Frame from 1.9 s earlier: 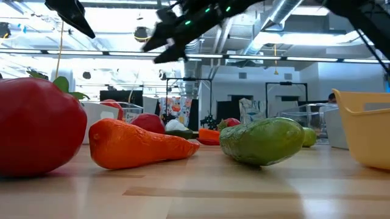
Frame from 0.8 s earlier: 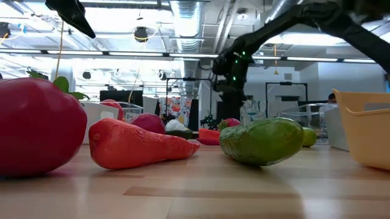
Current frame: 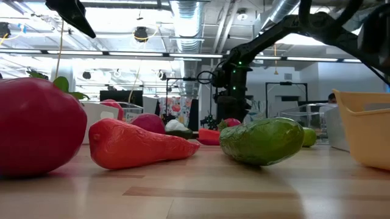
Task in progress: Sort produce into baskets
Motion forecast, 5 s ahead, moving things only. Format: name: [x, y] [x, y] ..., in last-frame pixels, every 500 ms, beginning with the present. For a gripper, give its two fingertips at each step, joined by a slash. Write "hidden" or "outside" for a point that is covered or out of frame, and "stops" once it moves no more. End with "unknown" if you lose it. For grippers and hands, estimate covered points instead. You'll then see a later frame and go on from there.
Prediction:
yellow lemon: hidden hidden hidden hidden [181, 89] [133, 52] [98, 57] [91, 63] hidden hidden hidden
robot's left gripper: [95, 38]/[91, 33] [95, 38]/[91, 33] [95, 38]/[91, 33] [95, 38]/[91, 33] [95, 38]/[91, 33] [95, 38]/[91, 33] [95, 38]/[91, 32] [95, 38]/[90, 32] [95, 39]/[90, 32] [116, 37]/[114, 26] [129, 59]/[124, 47]
robot's right gripper: [230, 129]/[237, 130] [231, 133]/[237, 133] [232, 139]/[237, 139] [230, 128]/[234, 129] [196, 99]/[200, 101] [127, 55]/[132, 60] [93, 56]/[100, 61] [88, 67]/[97, 72] [92, 61]/[103, 69] [155, 27]/[157, 38] [199, 18]/[200, 27]

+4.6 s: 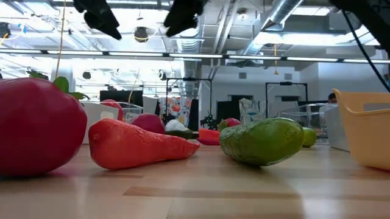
red apple: [147, 130] [147, 130] [147, 130] [147, 130] [147, 130] [146, 119] [149, 85] [137, 77] [126, 94] [127, 112] [128, 112]
robot's left gripper: [121, 40]/[119, 29] [129, 64]/[124, 51] [142, 98]/[137, 88] [149, 116]/[142, 111] [150, 138]/[144, 140] [146, 142]/[141, 143] [153, 93]/[148, 89] [134, 86]/[137, 87] [124, 101]/[129, 102] [122, 106]/[127, 108] [122, 106]/[127, 108]
robot's right gripper: [166, 24]/[168, 35] [205, 18]/[206, 26] [228, 23]/[229, 29] [264, 32]/[267, 36] [273, 52]/[276, 60] [260, 69]/[264, 76] [248, 94]/[253, 98] [243, 96]/[249, 99] [242, 94]/[248, 98] [231, 85]/[238, 90] [226, 75]/[236, 81]

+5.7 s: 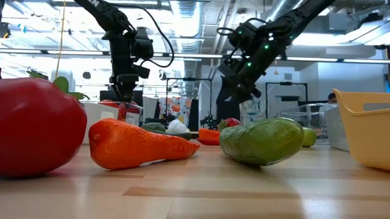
red strawberry with green leaves: [230, 129] [230, 129] [230, 129] [230, 129] [230, 129] [230, 129] [230, 126] [219, 107] [178, 73] [143, 71] [124, 83]
robot's left gripper: [123, 105]/[128, 108] [124, 97]/[128, 99] [124, 90]/[130, 90] [124, 91]/[130, 90] [124, 91]/[130, 90] [124, 91]/[130, 90] [124, 91]/[130, 90] [125, 89]/[131, 89] [120, 65]/[127, 63] [115, 51]/[122, 48] [114, 52]/[121, 49]
robot's right gripper: [216, 103]/[226, 108] [219, 111]/[228, 115] [224, 115]/[233, 118] [224, 116]/[234, 119] [221, 134]/[231, 136] [220, 131]/[230, 133] [221, 127]/[229, 129] [208, 97]/[216, 101] [174, 55]/[182, 64] [136, 56]/[145, 65] [118, 69]/[128, 77]

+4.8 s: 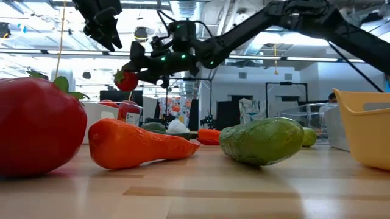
red strawberry with green leaves: [126, 80] [122, 88] [123, 91] [124, 97] stops
robot's left gripper: [114, 52]/[121, 49] [114, 52]/[121, 49] [114, 52]/[121, 49] [114, 52]/[121, 49] [117, 52]/[124, 45] [130, 40]/[129, 25] [143, 29]/[138, 5] [178, 71]/[178, 46] [183, 136]/[200, 123] [180, 144]/[196, 139] [178, 159]/[190, 159]
robot's right gripper: [123, 65]/[132, 73] [118, 72]/[128, 80] [118, 74]/[129, 83] [117, 66]/[132, 80] [153, 45]/[164, 55] [197, 46]/[206, 55] [222, 40]/[228, 52] [241, 47]/[242, 59] [245, 57]/[246, 67] [245, 56]/[246, 66] [245, 51]/[245, 63]

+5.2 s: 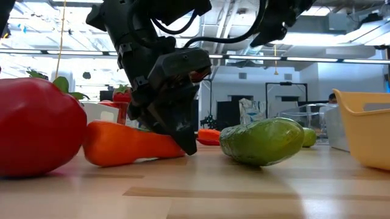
orange carrot: [132, 144] [143, 123] [187, 77] [222, 36] [230, 23] [230, 24] [232, 30] [246, 47] [293, 78] [307, 88] [310, 110]
robot's left gripper: [178, 160]/[187, 160] [191, 135]/[195, 133] [230, 71]/[235, 66] [251, 6]/[254, 0] [251, 1]/outside [251, 1]/outside [249, 5]/outside [233, 10]/outside [227, 29]/[235, 19] [222, 42]/[229, 34] [222, 57]/[229, 53]
robot's right gripper: [250, 32]/[250, 46] [271, 40]/[270, 56] [270, 29]/[262, 50] [253, 16]/[246, 41] [233, 6]/[228, 31] [231, 9]/[228, 26] [229, 19]/[227, 27] [239, 48]/[241, 53] [289, 78]/[295, 77] [300, 89]/[306, 87] [299, 89]/[308, 86]

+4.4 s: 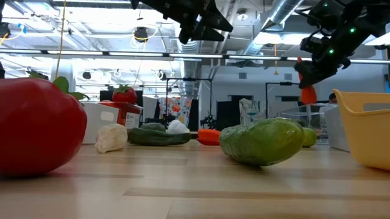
orange carrot: [306, 84] [309, 105] [312, 127] [313, 136] stops
slender orange carrot: [224, 137] [224, 137] [224, 137] [224, 137] [224, 137] [225, 135] [231, 126] [256, 96] [268, 80] [269, 77] [269, 77]
robot's left gripper: [223, 39]/[231, 30] [221, 54]/[227, 49] [221, 78]/[227, 76] [221, 113]/[225, 115] [215, 134]/[217, 138] [213, 137]/[214, 139] [222, 127]/[224, 129] [250, 95]/[251, 95] [257, 81]/[260, 80] stops
robot's right gripper: [300, 88]/[306, 86] [299, 89]/[307, 87] [298, 89]/[308, 86] [298, 91]/[308, 88] [299, 91]/[308, 88] [292, 89]/[301, 87] [276, 72]/[279, 74] [277, 69]/[277, 71] [281, 67]/[278, 70] [282, 70]/[280, 72] [281, 70]/[280, 71]

